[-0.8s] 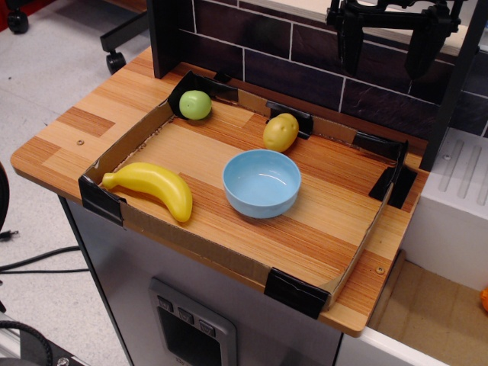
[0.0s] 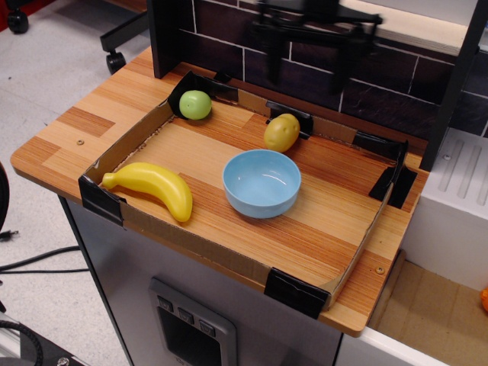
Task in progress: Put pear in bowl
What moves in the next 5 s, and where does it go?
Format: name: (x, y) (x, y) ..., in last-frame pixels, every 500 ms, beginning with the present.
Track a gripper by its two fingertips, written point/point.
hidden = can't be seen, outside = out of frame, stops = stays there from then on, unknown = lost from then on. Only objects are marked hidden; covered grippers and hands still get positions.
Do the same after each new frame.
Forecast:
green pear: (195, 104) (195, 104) (195, 104) (196, 103) (200, 99) (204, 98) (207, 111) (204, 103) (217, 104) (246, 154) (264, 184)
black robot gripper: (273, 82)/(335, 92) (211, 68)/(266, 81) (189, 88)/(238, 100) (182, 104)/(227, 115) (178, 104)/(225, 115) (182, 116)/(224, 127) (186, 118)/(227, 127) (183, 112)/(225, 119) (195, 114)/(241, 120) (221, 148)/(272, 159) (236, 169)/(291, 182)

